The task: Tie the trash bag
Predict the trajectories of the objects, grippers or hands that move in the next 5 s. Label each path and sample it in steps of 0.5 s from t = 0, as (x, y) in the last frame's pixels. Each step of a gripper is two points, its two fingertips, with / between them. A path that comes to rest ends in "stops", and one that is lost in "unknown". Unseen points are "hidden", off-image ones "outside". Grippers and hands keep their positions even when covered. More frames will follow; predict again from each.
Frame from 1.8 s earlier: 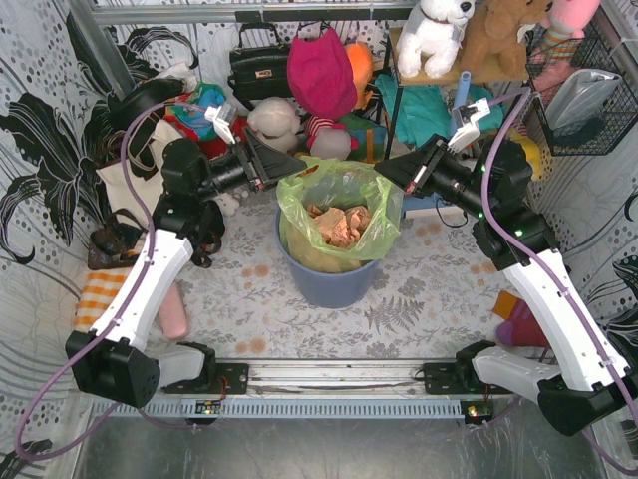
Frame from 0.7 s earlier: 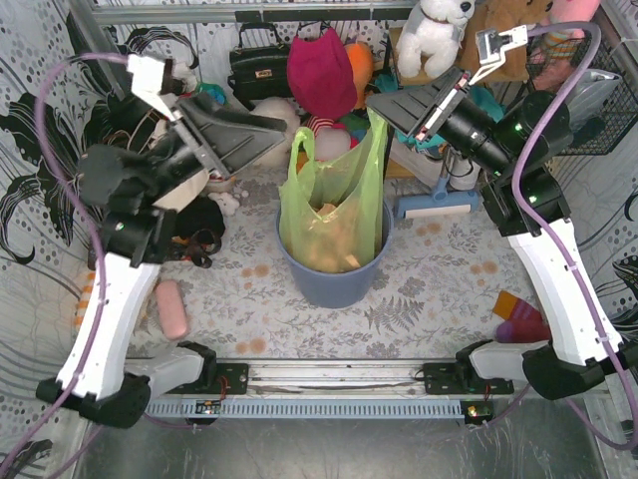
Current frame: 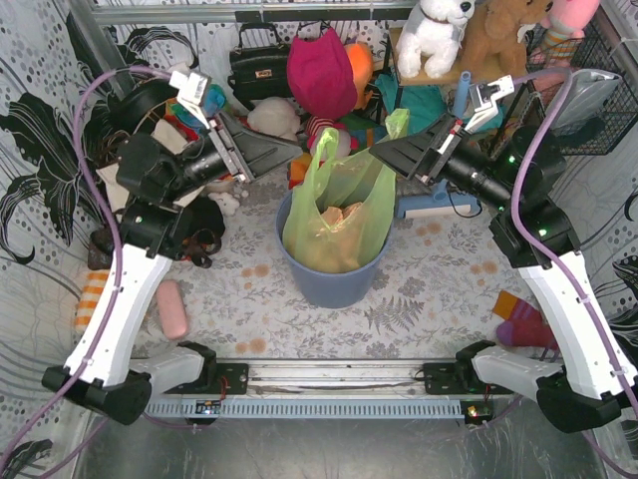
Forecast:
robot's left gripper: (297, 143)/(300, 147) (336, 147)/(329, 153) (339, 135)/(337, 138) (310, 133)/(310, 133) (271, 131)/(271, 131) (238, 103)/(267, 109) (234, 139)/(265, 146) (256, 139)/(284, 152) (264, 127)/(300, 136) (246, 128)/(279, 134) (253, 135)/(287, 141)
robot's right gripper: (373, 146)/(389, 149) (376, 153)/(392, 155) (378, 154)/(393, 155) (381, 153)/(389, 155) (378, 153)/(385, 154) (377, 153)/(384, 154) (375, 147)/(387, 148) (381, 123)/(388, 123) (381, 114)/(381, 114) (392, 131)/(392, 131) (427, 178)/(427, 178)

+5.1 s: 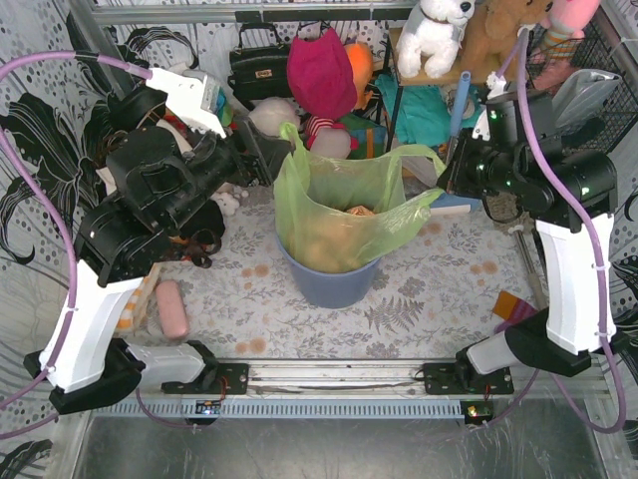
green plastic trash bag: (347, 205) (350, 202) (348, 202) (346, 201) (336, 196) (336, 189) (336, 189) (347, 190) (348, 190) (347, 188) (341, 194)
blue trash bin: (333, 249) (333, 249) (333, 249) (333, 249) (333, 248) (336, 242) (331, 242) (342, 238) (343, 237) (342, 237) (338, 247)
robot's left gripper: (254, 136)/(288, 142) (252, 136)/(286, 142) (245, 144)/(279, 150) (281, 145)/(307, 157) (306, 120)/(320, 128) (274, 100)/(280, 119) (282, 107)/(294, 116) (254, 128)/(266, 140) (285, 173)/(292, 178) (327, 154)/(327, 159) (290, 98)/(289, 111)
robot's right gripper: (440, 181)/(440, 181) (437, 128)/(460, 132) (433, 141)/(466, 151) (390, 155)/(410, 160) (376, 103)/(385, 99) (366, 65)/(377, 62) (360, 92)/(371, 92) (371, 88)/(380, 88) (365, 101)/(373, 102) (369, 97)/(377, 97) (383, 89)/(390, 89)

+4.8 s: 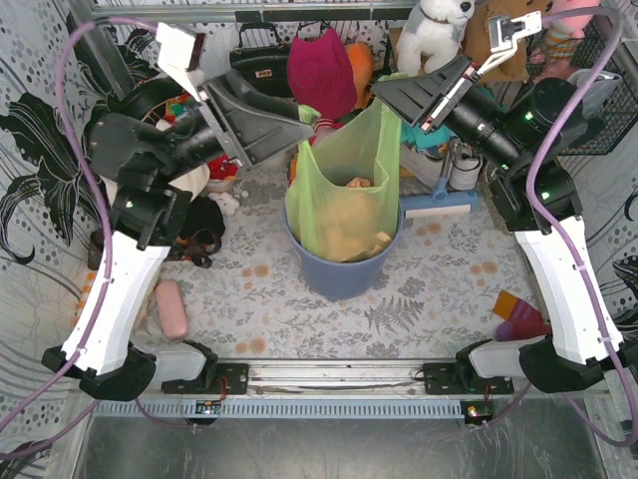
green plastic trash bag: (345, 187) (333, 207) (325, 198) (335, 209) (336, 210) (337, 211) (331, 207) (325, 203) stops
blue trash bin: (343, 238) (330, 262) (331, 261) (333, 260) (333, 260) (333, 260) (326, 256) (320, 252) stops
robot's left gripper: (310, 110)/(306, 123) (286, 113)/(289, 119) (255, 76)/(253, 80) (253, 115)/(253, 122) (264, 168)/(267, 173) (315, 165)/(315, 172) (279, 97)/(278, 115) (279, 133)/(283, 140) (255, 120)/(262, 136) (268, 120)/(260, 146) (347, 159)/(356, 177)
robot's right gripper: (376, 84)/(384, 85) (382, 121)/(388, 122) (378, 84)/(382, 84) (369, 126)/(375, 127) (369, 127)/(375, 128) (370, 122)/(375, 123) (378, 95)/(381, 94) (367, 120)/(374, 121) (398, 119)/(413, 116) (400, 119)/(413, 118) (405, 113)/(417, 110)

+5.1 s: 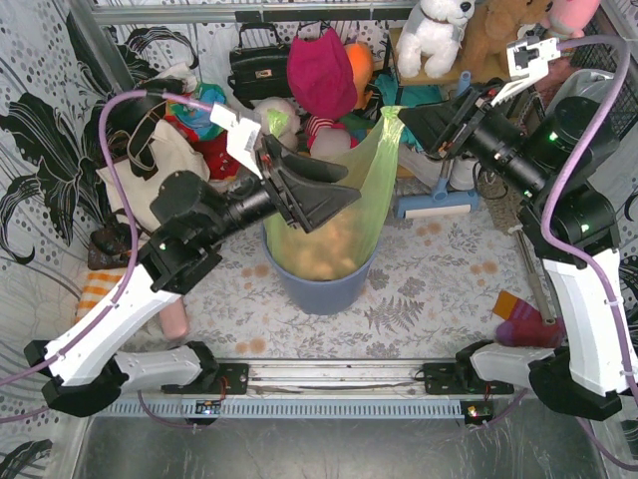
robot's left gripper: (347, 169)/(359, 189) (347, 142)/(366, 173) (367, 127)/(391, 162) (369, 114)/(399, 145) (376, 96)/(399, 118) (367, 102)/(389, 124) (381, 115)/(395, 131) (382, 115)/(396, 131) (372, 108)/(390, 131) (379, 112)/(393, 130) (385, 117)/(390, 124)
robot's right gripper: (403, 110)/(415, 107) (399, 105)/(399, 105) (395, 102)/(395, 102) (392, 111)/(392, 111) (392, 114)/(392, 114) stops

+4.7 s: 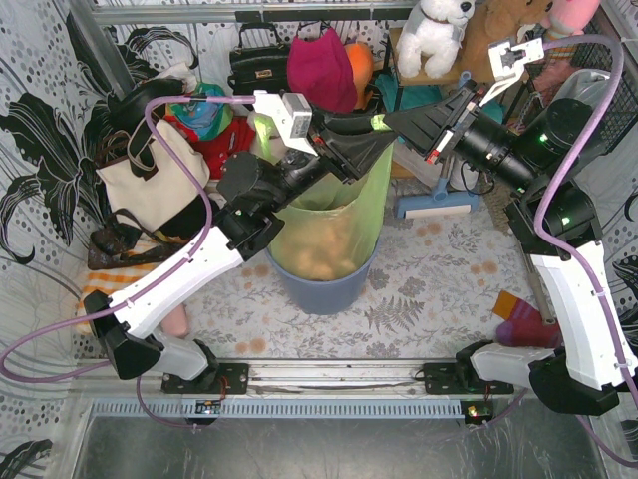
green plastic trash bag: (326, 202) (325, 206) (324, 210) (321, 214) (319, 215) (319, 214) (319, 212) (318, 212) (318, 218) (318, 224) (318, 227)
robot's left gripper: (381, 113)/(393, 127) (387, 121)/(388, 121) (383, 134)/(383, 134) (372, 164)/(372, 164) (365, 177)/(365, 177) (365, 176)/(365, 176) (359, 164)/(359, 164) (355, 163)/(355, 163) (337, 162)/(337, 162) (330, 157)/(330, 157) (325, 155)/(325, 155)
robot's right gripper: (387, 114)/(387, 114) (387, 114)/(387, 114) (386, 111)/(388, 109) (328, 112)/(335, 102) (282, 128)/(289, 114) (285, 122)/(285, 122) (274, 115)/(274, 115) (307, 127)/(307, 127) (346, 143)/(346, 143) (337, 164)/(337, 164) (336, 185)/(336, 185)

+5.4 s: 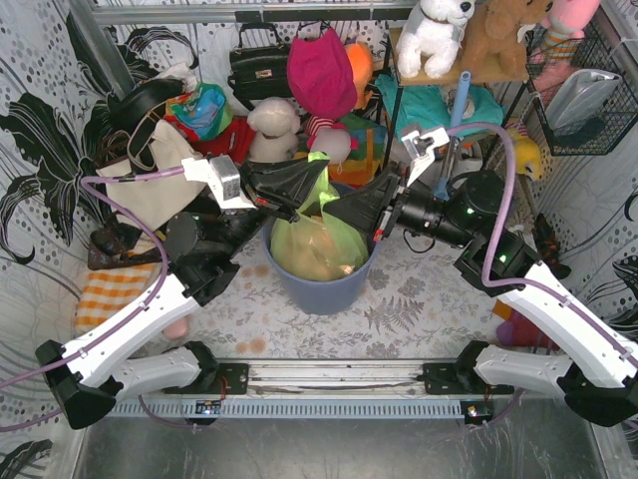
robot's left gripper: (325, 155)/(325, 155) (324, 154)/(324, 154) (324, 153)/(324, 153) (326, 153)/(326, 153) (329, 154)/(329, 154) (329, 154)/(329, 154) (327, 153)/(327, 153) (326, 153)/(326, 153) (327, 154)/(327, 154) (331, 164)/(331, 164) (302, 162)/(318, 181)
robot's right gripper: (325, 204)/(325, 204) (328, 207)/(333, 201) (336, 202)/(342, 194) (347, 192)/(356, 184) (347, 173)/(364, 165) (354, 161)/(355, 161) (347, 184)/(347, 184) (316, 220)/(316, 220) (307, 210)/(307, 210) (320, 203)/(320, 203) (329, 196)/(329, 196)

